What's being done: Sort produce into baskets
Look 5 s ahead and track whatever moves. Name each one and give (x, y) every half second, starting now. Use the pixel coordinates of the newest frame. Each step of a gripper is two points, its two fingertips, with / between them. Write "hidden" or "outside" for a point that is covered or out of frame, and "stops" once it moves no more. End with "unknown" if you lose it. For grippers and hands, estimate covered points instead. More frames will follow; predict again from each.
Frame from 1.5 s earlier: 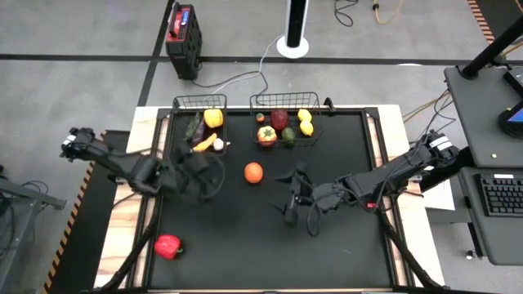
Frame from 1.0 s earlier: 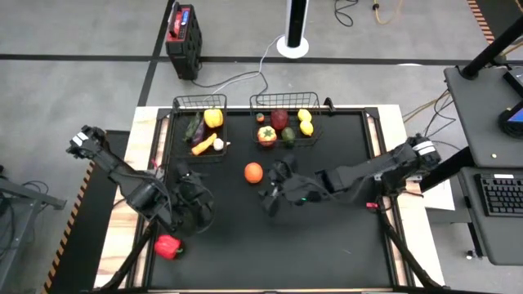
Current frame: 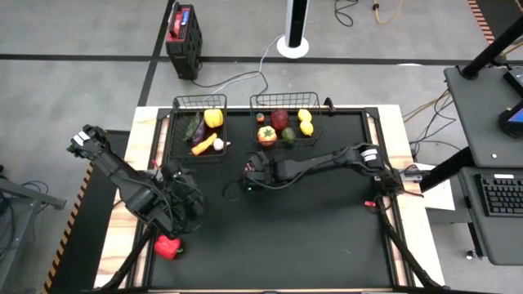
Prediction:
orange: (253, 172) hidden hidden hidden (252, 169) hidden (291, 111) (295, 114) (297, 117) stops
left gripper: (178, 178)/(188, 214) (178, 179)/(189, 215) (179, 179)/(189, 215) (179, 180)/(190, 216) (185, 188)/(194, 225) (192, 193)/(200, 230) (193, 194)/(201, 230) (193, 194)/(201, 230) (194, 196)/(202, 232) (186, 203)/(198, 237) (173, 213)/(191, 243)
right gripper: (254, 159)/(248, 186) (254, 161)/(249, 185) (255, 163)/(250, 183) (255, 164)/(251, 181) (254, 162)/(249, 179) (282, 127)/(279, 144) (292, 107)/(289, 124) (296, 107)/(293, 124) (299, 109)/(294, 127) (294, 118)/(287, 139) (285, 131)/(278, 158)

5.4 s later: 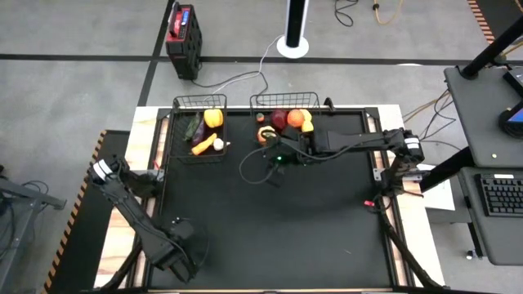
red bell pepper: hidden hidden hidden hidden hidden hidden (171, 253) (170, 252) (170, 251) (171, 251) (186, 240)
left gripper: (162, 220)/(185, 248) (161, 221)/(184, 249) (160, 221)/(183, 249) (160, 221)/(183, 249) (160, 221)/(183, 249) (161, 227)/(180, 258) (159, 233)/(177, 265) (160, 234)/(177, 265) (161, 234)/(177, 264) (166, 239)/(177, 262) (178, 231)/(192, 249)

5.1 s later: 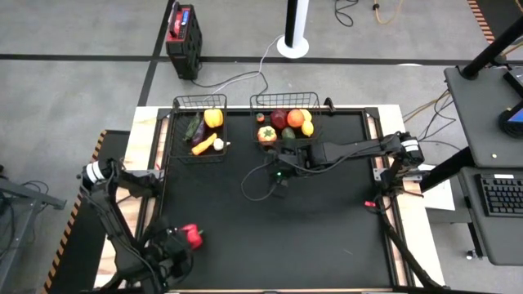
red bell pepper: (190, 237) (215, 229) (221, 216) (228, 204) (218, 174) (198, 131) (198, 126) (203, 131) stops
left gripper: (181, 229)/(195, 246) (204, 222)/(217, 239) (210, 213)/(222, 228) (215, 203)/(228, 217) (209, 171)/(218, 186) (194, 124)/(200, 143) (194, 117)/(202, 138) (198, 121)/(209, 144) (209, 133)/(220, 156) (224, 151)/(233, 172) (212, 150)/(226, 167)
right gripper: (278, 152)/(271, 183) (276, 178)/(268, 206) (274, 185)/(268, 211) (272, 192)/(267, 215) (273, 194)/(269, 216) (275, 192)/(272, 214) (275, 192)/(272, 213) (275, 193)/(272, 214) (273, 186)/(273, 209) (268, 174)/(275, 200) (279, 166)/(287, 191)

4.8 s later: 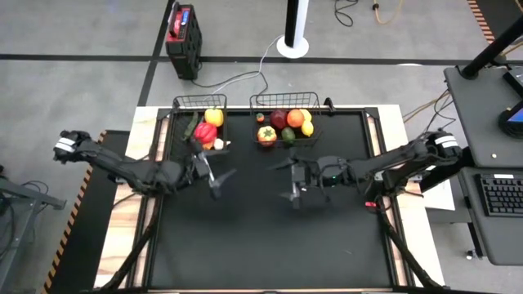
left gripper: (217, 152)/(236, 170) (203, 148)/(210, 163) (202, 150)/(208, 164) (193, 144)/(199, 157) (192, 144)/(199, 156) (194, 145)/(201, 157) stops
right gripper: (268, 169)/(278, 195) (295, 161)/(301, 185) (320, 157)/(318, 179) (340, 152)/(340, 173) (341, 152)/(341, 173) (338, 153)/(337, 173) stops

